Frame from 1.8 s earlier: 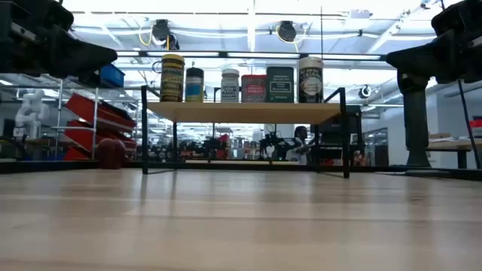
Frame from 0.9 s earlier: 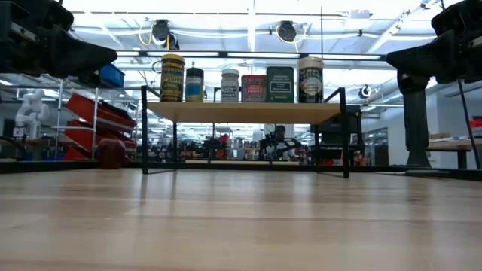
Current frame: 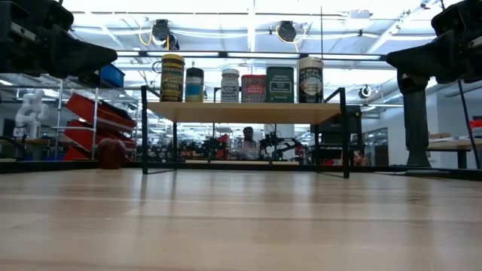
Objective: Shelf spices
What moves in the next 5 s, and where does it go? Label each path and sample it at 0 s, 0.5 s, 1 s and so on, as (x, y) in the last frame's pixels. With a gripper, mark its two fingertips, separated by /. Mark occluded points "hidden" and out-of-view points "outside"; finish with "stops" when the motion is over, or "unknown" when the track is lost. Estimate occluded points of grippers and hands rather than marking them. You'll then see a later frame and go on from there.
robot's left gripper: (117, 58)/(115, 57) (117, 58)/(115, 57) (117, 58)/(115, 57) (117, 58)/(115, 57) (117, 58)/(115, 57) (117, 58)/(115, 56) (117, 58)/(115, 57) (117, 58)/(115, 56) (118, 59)/(117, 57) (120, 51)/(118, 49) (127, 2)/outside
robot's right gripper: (386, 60)/(386, 60) (386, 60)/(386, 60) (386, 60)/(386, 60) (386, 60)/(386, 60) (386, 60)/(386, 60) (386, 60)/(386, 60) (386, 59)/(386, 59) (388, 14)/(388, 14) outside outside outside

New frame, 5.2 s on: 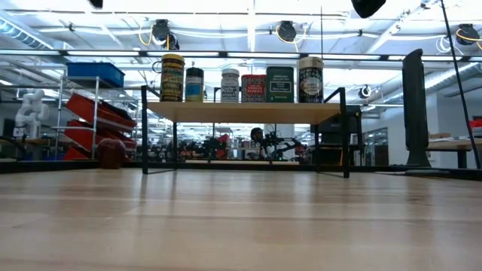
furikake seasoning jar: (310, 81) (310, 81) (310, 81) (310, 81) (310, 81) (310, 81) (311, 81) (311, 81) (312, 76) (321, 28) (352, 3)
robot's right gripper: outside outside (311, 13)/(311, 13) outside (304, 16)/(309, 29) (305, 49)/(310, 57) (301, 66)/(306, 72) (307, 73)/(310, 78) (308, 68)/(311, 75) (316, 3)/(318, 19) outside

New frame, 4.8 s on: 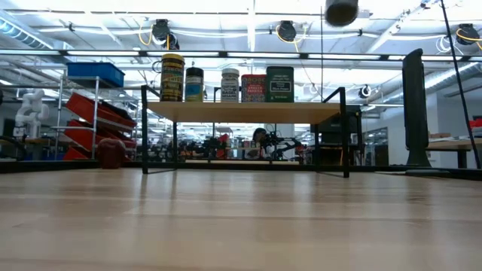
furikake seasoning jar: (342, 3) (366, 3) (362, 81) (359, 123) (358, 142) stops
robot's left gripper: outside outside outside outside outside outside outside outside (170, 9)/(171, 3) (177, 36)/(180, 29) (176, 62)/(177, 57)
robot's right gripper: outside outside (346, 61)/(347, 79) (353, 103)/(356, 112) (352, 125)/(354, 127) (352, 130)/(353, 131) (336, 90)/(339, 99) (333, 75)/(336, 86) (332, 74)/(335, 85) (326, 67)/(328, 80) (326, 67)/(328, 80)

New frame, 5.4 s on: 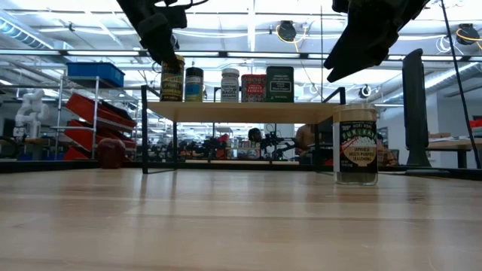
yellow-lidded onion seasoning jar: (172, 78) (173, 70) (174, 62) (175, 53) (216, 32) (256, 60) (291, 114) (306, 136) (304, 139) (307, 138) (311, 140)
robot's left gripper: (178, 77)/(178, 71) (175, 76)/(174, 71) (174, 67)/(172, 61) (180, 52)/(177, 41) (215, 11)/outside (272, 49)/(271, 32) (290, 108)/(294, 101) (308, 124)/(313, 121) (308, 125)/(314, 123) (312, 121)/(317, 119) (315, 119)/(320, 116)
robot's right gripper: (326, 67)/(328, 80) (327, 67)/(328, 80) (323, 63)/(325, 77) (290, 12)/(293, 36) outside/(295, 23) outside/(331, 17) outside/(343, 23) outside/(343, 23) outside/(345, 27) (359, 11)/(352, 42) (362, 40)/(358, 65)

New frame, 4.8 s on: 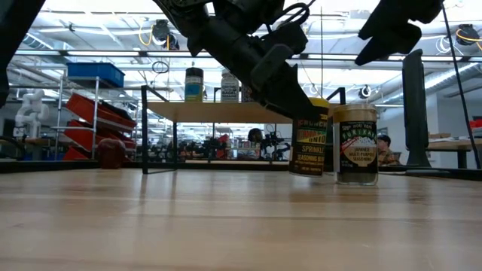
furikake seasoning jar: (355, 145) (355, 145) (355, 145) (355, 145) (355, 145) (357, 144) (370, 141) (393, 139) (403, 141) stops
robot's left gripper: (312, 121)/(318, 119) (315, 127)/(322, 125) (311, 95)/(316, 88) (299, 56)/(302, 43) (293, 53)/(295, 42) (293, 53)/(295, 41) (293, 54)/(295, 42) (292, 55)/(294, 43) (289, 58)/(292, 46) (297, 71)/(303, 58) (303, 79)/(314, 68)
robot's right gripper: (362, 40)/(357, 63) (374, 56)/(370, 78) (372, 82)/(370, 92) (358, 94)/(356, 104) (348, 99)/(346, 111) (351, 133)/(347, 139) (365, 127)/(364, 135) (399, 125)/(394, 133) (401, 127)/(395, 132) (400, 125)/(394, 132) (380, 84)/(374, 99)

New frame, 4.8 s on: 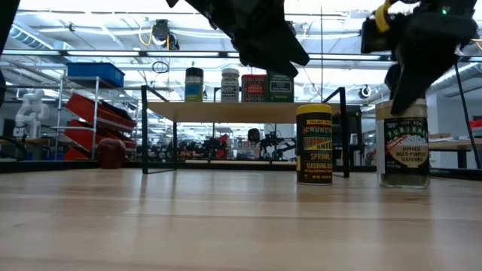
yellow-lidded onion seasoning jar: (314, 144) (314, 144) (314, 144) (314, 144) (315, 145) (334, 124) (351, 117) (354, 128) (358, 139) (359, 143) (359, 143)
robot's left gripper: (297, 73)/(306, 61) (303, 98)/(316, 94) (307, 106)/(319, 100) (313, 117)/(325, 111) (315, 122)/(325, 118) (332, 101)/(342, 93) (347, 93)/(356, 89) (360, 113)/(369, 113) (358, 115)/(370, 116) (343, 103)/(352, 101) (278, 62)/(279, 62)
robot's right gripper: (392, 112)/(386, 121) (368, 48)/(362, 68) (363, 38)/(359, 56) (363, 38)/(358, 56) (363, 38)/(358, 56) (352, 27)/(351, 42) (354, 1)/(351, 21) (354, 1)/(351, 22) (354, 1)/(351, 22) outside/(352, 18) outside

